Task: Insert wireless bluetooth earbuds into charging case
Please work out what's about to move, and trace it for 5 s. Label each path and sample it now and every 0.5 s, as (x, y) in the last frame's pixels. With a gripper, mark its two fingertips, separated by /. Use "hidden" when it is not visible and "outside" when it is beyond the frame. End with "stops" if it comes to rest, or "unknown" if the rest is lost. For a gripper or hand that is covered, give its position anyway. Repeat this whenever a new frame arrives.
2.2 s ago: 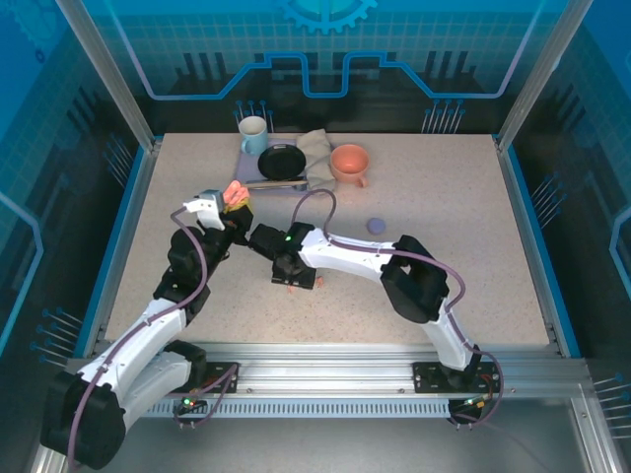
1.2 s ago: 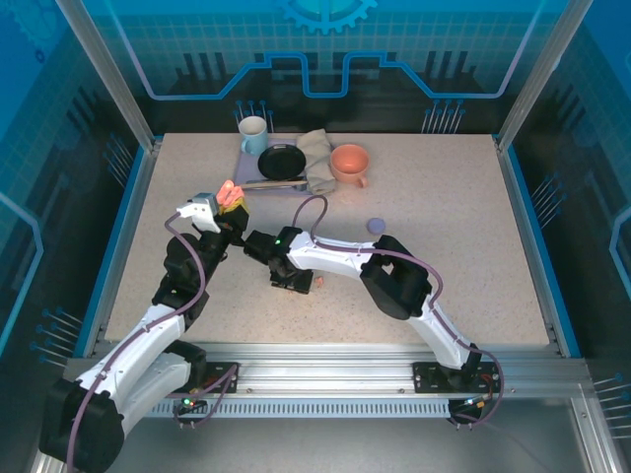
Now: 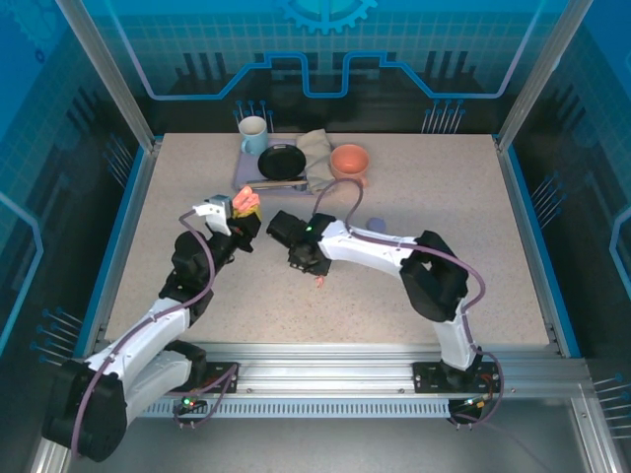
pink earbud charging case: (246, 200) (282, 210) (305, 192) (310, 183) (311, 181) (312, 180) (312, 180) stops
robot's left gripper: (251, 204)/(257, 206) (286, 214)/(291, 218) (306, 197)/(311, 201) (315, 187)/(320, 191) (315, 185)/(321, 189) (316, 184)/(321, 188) (315, 184)/(321, 188) (316, 187)/(321, 191) stops
robot's right gripper: (306, 258)/(313, 261) (333, 205)/(341, 208) (338, 169)/(346, 172) (321, 175)/(328, 177) (316, 170)/(323, 172) (315, 173)/(320, 176) (314, 175)/(319, 177) (314, 180)/(319, 182) (313, 181)/(321, 183) (313, 181)/(323, 184) (321, 178)/(334, 184)

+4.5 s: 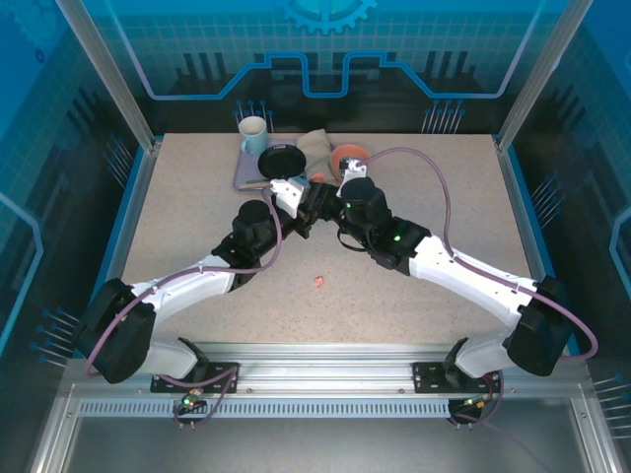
pink earbud charging case: (314, 183) (315, 183) (309, 181) (285, 183) (268, 185) stops
pink wireless earbud: hidden hidden (308, 187) (284, 189) (267, 191) stops
robot's left gripper: (318, 189)/(324, 193) (320, 189)/(325, 193) (314, 184)/(319, 188) (287, 186)/(293, 190) (270, 186)/(277, 190) (269, 189)/(275, 192) stops
robot's right gripper: (313, 181)/(323, 184) (321, 179)/(334, 184) (348, 182)/(364, 190) (345, 245)/(366, 251) (312, 269)/(332, 269) (312, 275)/(328, 275) (313, 276)/(327, 276) (314, 276)/(325, 277) (314, 276)/(328, 277) (316, 274)/(328, 277) (319, 275)/(326, 276)

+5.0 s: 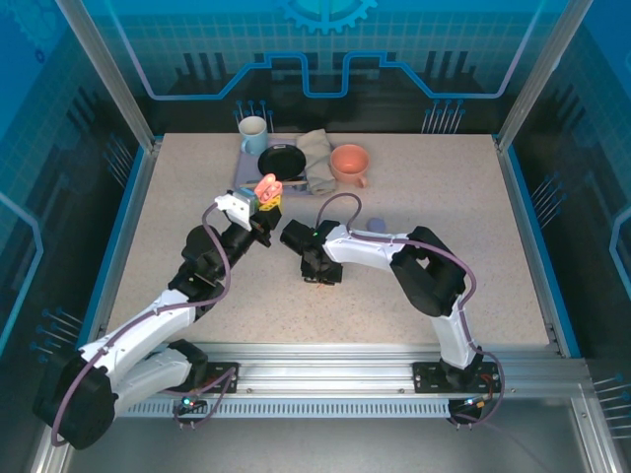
pink earbud charging case: (268, 188) (273, 192) (287, 199) (307, 196) (312, 191) (316, 186) stops
pink wireless earbud: (267, 194) (272, 198) (285, 204) (304, 200) (308, 195) (312, 189) stops
pink wireless earbud: (319, 282) (329, 281) hidden hidden hidden hidden hidden (321, 184) stops
robot's left gripper: (272, 192)/(278, 195) (275, 194)/(281, 197) (292, 206)/(297, 210) (314, 199)/(318, 204) (323, 192)/(326, 197) stops
robot's right gripper: (319, 275)/(326, 276) (333, 264)/(340, 265) (353, 208)/(361, 209) (349, 163)/(358, 163) (336, 159)/(345, 157) (333, 164)/(341, 162) (331, 168)/(338, 167) stops

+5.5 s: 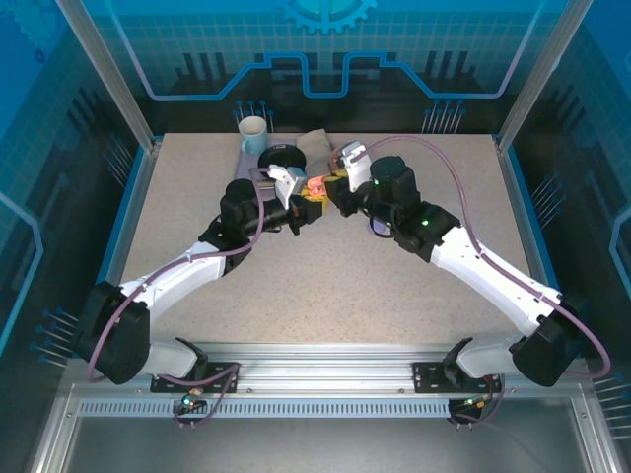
pink earbud charging case: (318, 186) (320, 184) (321, 183) (323, 186) (329, 197) (335, 209) (339, 222) (342, 235) stops
pink wireless earbud: (323, 186) (326, 184) (327, 184) (329, 187) (333, 197) hidden hidden hidden hidden hidden hidden
robot's left gripper: (326, 192)/(329, 197) (326, 190)/(330, 195) (326, 188)/(330, 193) (328, 189)/(331, 194) (332, 201)/(335, 207) (338, 206)/(340, 212) (342, 222)/(345, 224) (345, 238)/(350, 238) (305, 234)/(332, 229) (246, 189)/(279, 194) (213, 218)/(247, 225)
robot's right gripper: (330, 175)/(335, 172) (325, 180)/(335, 174) (328, 174)/(348, 167) (342, 142)/(363, 142) (327, 161)/(344, 163) (340, 188)/(358, 188) (387, 227)/(407, 234) (397, 238)/(416, 246) (403, 231)/(433, 247) (428, 212)/(465, 225) (431, 228)/(466, 232)

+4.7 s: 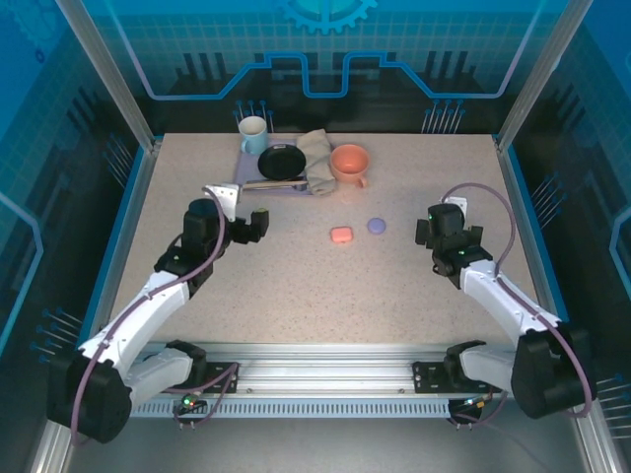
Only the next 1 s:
robot's left gripper: (226, 202)/(262, 211) (209, 221)/(242, 225) (209, 220)/(241, 223)
robot's right gripper: (434, 222)/(471, 231) (428, 221)/(463, 226) (413, 221)/(447, 220)

